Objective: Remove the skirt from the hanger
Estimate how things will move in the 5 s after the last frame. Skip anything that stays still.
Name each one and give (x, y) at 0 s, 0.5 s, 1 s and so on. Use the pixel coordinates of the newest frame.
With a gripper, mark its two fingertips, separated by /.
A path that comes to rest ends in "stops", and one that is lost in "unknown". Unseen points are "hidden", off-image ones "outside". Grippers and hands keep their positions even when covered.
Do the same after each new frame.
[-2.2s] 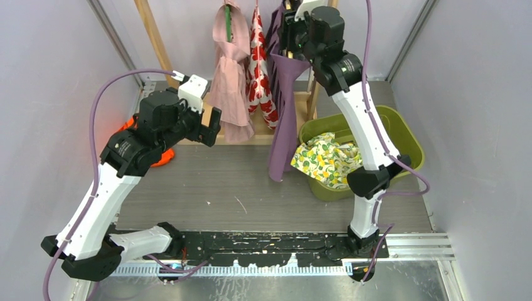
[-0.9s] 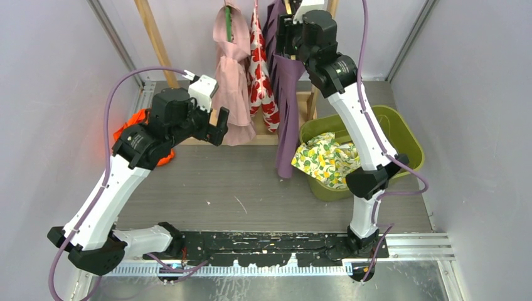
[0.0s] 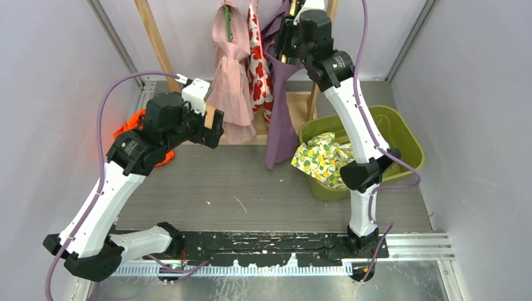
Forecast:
robot's left gripper: (195, 118)/(223, 130) (197, 116)/(224, 128) (199, 115)/(226, 128) (201, 116)/(228, 129) (203, 116)/(230, 129) (207, 98)/(234, 109) (214, 104)/(240, 113) (211, 115)/(238, 122) (218, 120)/(242, 130) stops
robot's right gripper: (277, 39)/(289, 40) (278, 38)/(291, 35) (280, 27)/(293, 23) (287, 11)/(289, 11) outside (284, 54)/(300, 55) (300, 66)/(309, 66) (296, 72)/(305, 72) (287, 41)/(296, 41) (276, 36)/(289, 36) (278, 25)/(298, 25)

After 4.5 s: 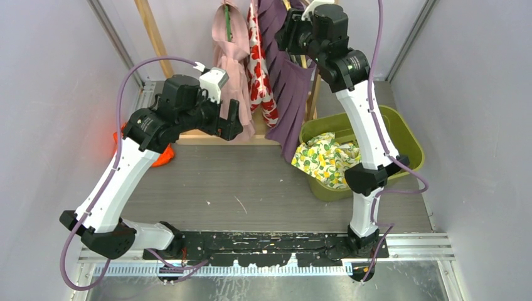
purple pleated skirt: (288, 80) (289, 80) (290, 80) (288, 79) (286, 79) (285, 78) (291, 78) (299, 93) (312, 121) (320, 141) (317, 153)
yellow hanger: (296, 32) (295, 32) (294, 32) (294, 32) (293, 33) (294, 33) (298, 37) (308, 53) (329, 83) (344, 108) (338, 118)
robot's left gripper: (218, 118)/(242, 128) (218, 118)/(243, 128) (219, 120)/(243, 130) (213, 118)/(238, 129) (210, 120)/(235, 132) (208, 125)/(233, 137) (207, 125)/(232, 136) (206, 125)/(232, 136) (217, 91)/(241, 104) (295, 84)/(310, 102) (299, 89)/(322, 114)
robot's right gripper: (276, 36)/(290, 36) (278, 25)/(298, 25) (278, 26)/(299, 25) (279, 25)/(298, 25) (284, 25)/(288, 25) (284, 25)/(287, 25) (288, 23)/(291, 22) (298, 55)/(301, 54) (324, 79)/(327, 78) (331, 106)/(333, 105) (322, 113)/(324, 112)

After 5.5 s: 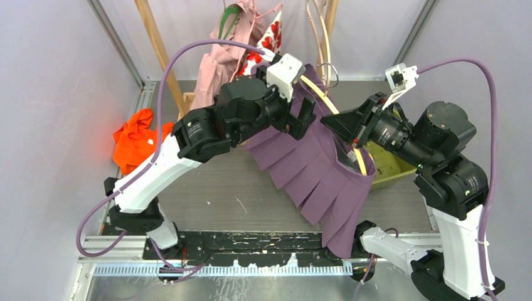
purple pleated skirt: (315, 157) (315, 157) (316, 158) (316, 158) (309, 152) (299, 136) (291, 123) (292, 125) (295, 127) stops
yellow hanger: (338, 121) (337, 121) (336, 120) (335, 120) (332, 117) (323, 106) (316, 98) (318, 103) (320, 108) (328, 109) (324, 103)
robot's left gripper: (286, 94)/(315, 115) (287, 94)/(318, 116) (285, 81)/(319, 100) (281, 76)/(313, 94) (276, 67)/(285, 72) (262, 39)/(271, 43) (271, 37)/(280, 41) (265, 41)/(273, 45) (271, 48)/(278, 51) (272, 48)/(278, 51) (261, 47)/(267, 49)
robot's right gripper: (322, 117)/(325, 116) (321, 117)/(323, 116) (318, 117)/(321, 116) (318, 115)/(320, 114) (316, 115)/(318, 113) (310, 111)/(312, 110) (310, 113)/(312, 112) (306, 122)/(308, 121) (320, 131)/(323, 130) (329, 133)/(332, 131) (330, 130)/(332, 128)

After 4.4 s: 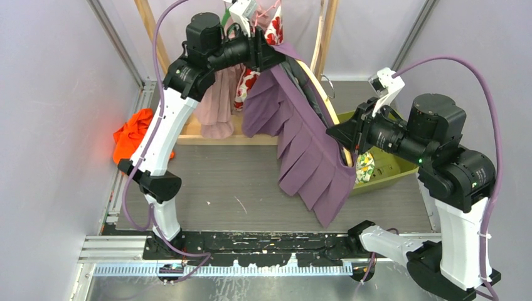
purple pleated skirt: (302, 131) (298, 129) (295, 128) (293, 132) (292, 137) (304, 139) (316, 155) (319, 161) (312, 154) (314, 152) (286, 165)
yellow hanger: (328, 110) (324, 104) (320, 98) (315, 100) (309, 101) (311, 100) (311, 112) (308, 111) (300, 93) (305, 86) (274, 111)
pink garment on green hanger: (221, 72) (221, 72) (221, 72) (219, 72) (218, 72) (221, 70) (223, 71) (224, 72) (222, 72) (216, 70) (211, 60)
robot's left gripper: (273, 49)/(279, 52) (261, 46)/(267, 49) (262, 37)/(268, 39) (262, 48)/(268, 49) (252, 55)/(258, 56) (265, 54)/(272, 56) (274, 80)/(280, 82) (268, 90)/(274, 94) (247, 79)/(252, 81) (248, 80)/(253, 82) (245, 76)/(249, 78)
robot's right gripper: (329, 133)/(332, 131) (330, 129)/(332, 128) (328, 131)/(330, 129) (327, 132)/(330, 131) (321, 133)/(323, 131) (318, 130)/(320, 128) (323, 137)/(326, 136) (323, 127)/(325, 125) (328, 109)/(332, 107) (338, 102)/(341, 100) (346, 102)/(349, 100)

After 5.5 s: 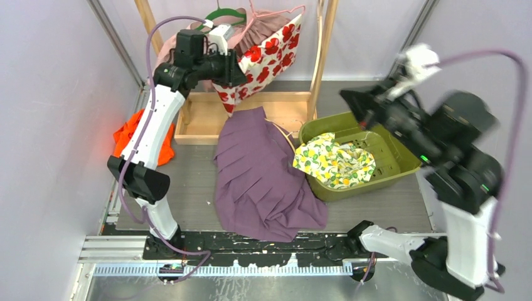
purple pleated skirt: (264, 180) (264, 180) (264, 180) (264, 180) (264, 180) (264, 180) (269, 177) (277, 173) (278, 179) (281, 182) (284, 183)
yellow hanger: (283, 137) (283, 137) (283, 137) (283, 137) (283, 137) (283, 137) (292, 137) (307, 137) (306, 144) (309, 149) (310, 147)
green plastic bin: (361, 151) (361, 151) (361, 151) (361, 151) (365, 152) (367, 152) (372, 156) (382, 162) stops
lemon-print cloth: (333, 161) (333, 161) (333, 161) (334, 161) (335, 162) (336, 162) (344, 167) (357, 177) (361, 178) stops
pink garment on green hanger: (211, 55) (215, 64) (219, 66) (221, 71) (219, 69) (219, 69) (218, 69) (216, 68) (216, 62) (209, 63) (215, 63)
pale wooden hanger: (317, 43) (317, 43) (315, 43) (313, 43) (316, 39) (308, 42) (304, 46) (309, 46) (314, 46) (319, 46) (320, 44)
robot's left gripper: (240, 77)/(246, 79) (232, 88)/(243, 93) (239, 119)/(250, 127) (229, 126)/(240, 133) (221, 129)/(233, 137) (220, 129)/(231, 137) (220, 129)/(232, 137) (227, 117)/(238, 124) (244, 110)/(254, 116) (279, 114)/(289, 125) (257, 112)/(268, 124)
robot's right gripper: (339, 89)/(339, 89) (290, 121)/(297, 118) (275, 134)/(282, 130) (273, 142)/(283, 138) (283, 139)/(293, 136) (288, 144)/(295, 142) (291, 148)/(292, 148) (310, 145)/(312, 145) (308, 154)/(310, 153) stops

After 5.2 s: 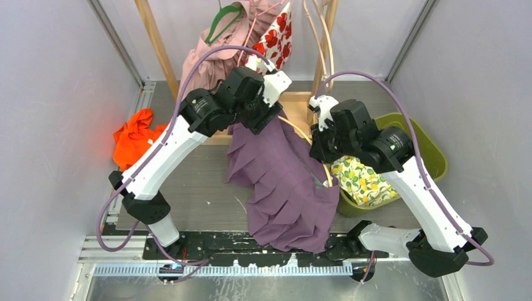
purple pleated skirt: (285, 183) (286, 185) (286, 186) (286, 186) (287, 186) (288, 187) (289, 188) (287, 187) (295, 184) (305, 178) (307, 171)
yellow hanger: (310, 146) (312, 149) (313, 150) (313, 150) (313, 150) (311, 150) (306, 149) (294, 140) (293, 131) (298, 122) (298, 116)
pink garment on green hanger: (218, 63) (220, 69) (224, 73) (224, 73) (224, 73) (224, 73) (224, 73) (222, 72) stops
red floral garment on pink hanger: (268, 57) (261, 62) (259, 63) (257, 64) (258, 64) (259, 63) (259, 64) (257, 68) (258, 67) (259, 62) (259, 60)
robot's left gripper: (254, 109)/(266, 122) (255, 102)/(269, 118) (262, 104)/(278, 121) (269, 93)/(288, 109) (265, 96)/(284, 111) (263, 104)/(278, 116) (270, 117)/(271, 118) (240, 117)/(240, 117) (238, 119)/(238, 119) (243, 113)/(243, 113) (244, 105)/(244, 106)
robot's right gripper: (312, 154)/(314, 153) (313, 156)/(315, 155) (313, 156)/(316, 155) (314, 157)/(316, 155) (315, 157)/(317, 155) (314, 157)/(316, 156) (314, 157)/(317, 156) (303, 146)/(305, 145) (308, 139)/(311, 138) (319, 124)/(321, 123) (327, 114)/(330, 112)

